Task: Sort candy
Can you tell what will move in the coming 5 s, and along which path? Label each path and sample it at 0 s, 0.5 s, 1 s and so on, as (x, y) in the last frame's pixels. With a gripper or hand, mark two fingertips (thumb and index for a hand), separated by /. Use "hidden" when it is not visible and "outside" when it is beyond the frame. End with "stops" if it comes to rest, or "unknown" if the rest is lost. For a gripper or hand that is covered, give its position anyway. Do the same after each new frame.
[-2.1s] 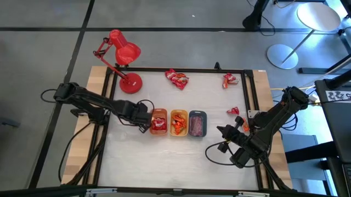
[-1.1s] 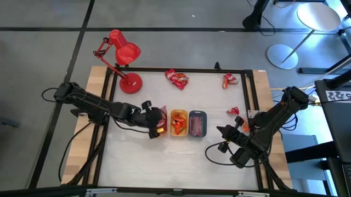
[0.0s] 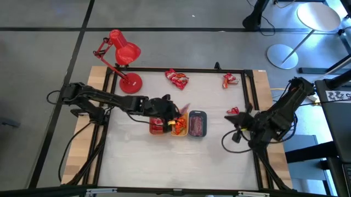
pink wrapped candy: (184, 109) (196, 119) (198, 123) stops
robot's left gripper: (181, 117)/(181, 117) (196, 125)/(196, 125) (197, 127)/(197, 127) (196, 125)/(198, 130) (189, 118)/(191, 126) (167, 118)/(168, 123) (161, 110)/(161, 110) (155, 109)/(155, 109) (149, 113)/(149, 113) (144, 115)/(144, 115) (143, 115)/(143, 115)
robot's right gripper: (225, 117)/(225, 117) (230, 108)/(230, 108) (230, 107)/(230, 107) (231, 108)/(231, 108) (230, 111)/(230, 111) (232, 111)/(232, 111) (236, 99)/(236, 99) (235, 86)/(236, 85) (223, 85)/(229, 83) stops

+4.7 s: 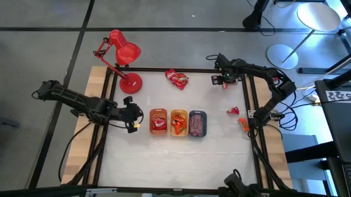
orange wrapped candy: (225, 83) (226, 83) (227, 83) hidden (227, 86) (226, 86) (215, 93) (206, 99) hidden (178, 126) (178, 126)
robot's right gripper: (221, 83)/(227, 82) (226, 84)/(229, 83) (226, 84)/(226, 84) (223, 86)/(223, 86) (223, 86)/(228, 86) (222, 86)/(227, 86) (222, 87)/(222, 87) (199, 104)/(200, 104) (182, 121)/(182, 121) (178, 128)/(179, 124) (179, 130)/(180, 122)

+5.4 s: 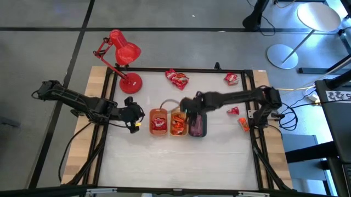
orange wrapped candy: (184, 80) hidden hidden hidden hidden hidden hidden hidden (180, 115) stops
human hand: outside outside (200, 189)/(202, 182) (197, 185)/(199, 180) outside outside outside outside outside outside (195, 177)/(195, 171)
robot's right gripper: (189, 113)/(193, 106) (184, 84)/(187, 78) (185, 83)/(186, 76) (184, 83)/(185, 78) (184, 81)/(185, 80) (181, 114)/(181, 114) (179, 114)/(179, 114) (181, 117)/(183, 112) (182, 104)/(185, 97) (186, 82)/(188, 76) (180, 78)/(182, 72)

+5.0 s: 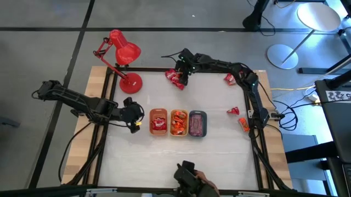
orange wrapped candy: (180, 76) (180, 76) hidden hidden (173, 91) (173, 91) (173, 91) (174, 105) (176, 127) stops
human hand: (195, 177)/(195, 171) (194, 174)/(195, 169) (195, 181)/(196, 176) (195, 188)/(196, 183) outside outside outside outside outside outside outside
robot's right gripper: (179, 78)/(181, 72) (180, 77)/(181, 71) (179, 76)/(179, 75) (179, 84)/(179, 84) (177, 91)/(177, 88) (176, 94)/(177, 87) (176, 93)/(176, 93) (176, 98)/(176, 98) (180, 127)/(180, 127) (179, 128)/(180, 123) (196, 118)/(198, 112)

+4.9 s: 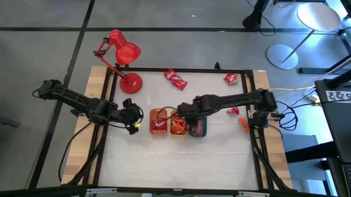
red wrapped candy: (233, 111) hidden hidden hidden hidden hidden (189, 111) (167, 113) (157, 116) stops
robot's right gripper: (190, 120)/(192, 113) (217, 118)/(220, 114) (235, 113)/(240, 110) (233, 115)/(241, 111) (233, 114)/(236, 113) (229, 110)/(230, 110) (197, 111)/(197, 111) (167, 116)/(167, 116) (160, 117)/(160, 117) (160, 114)/(161, 113) (160, 116)/(162, 111)

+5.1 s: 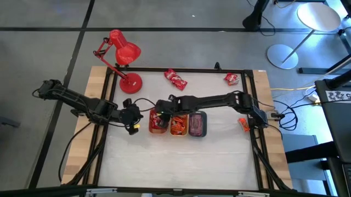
red wrapped candy: (175, 79) (175, 79) (175, 79) (175, 79) (175, 79) hidden (175, 79) (175, 79) (176, 78) (179, 81) (174, 90)
robot's left gripper: (143, 117)/(143, 117) (143, 117)/(143, 117) (151, 105)/(151, 105) (167, 101)/(167, 101) (179, 103)/(181, 105) (175, 81)/(179, 83) (169, 76)/(173, 77) (170, 81)/(175, 82) (172, 81)/(175, 82) (176, 85)/(176, 85) (168, 95)/(168, 95)
robot's right gripper: (161, 116)/(163, 111) (173, 121)/(173, 120) (191, 118)/(191, 117) (204, 122)/(204, 122) (209, 125)/(209, 125) stops

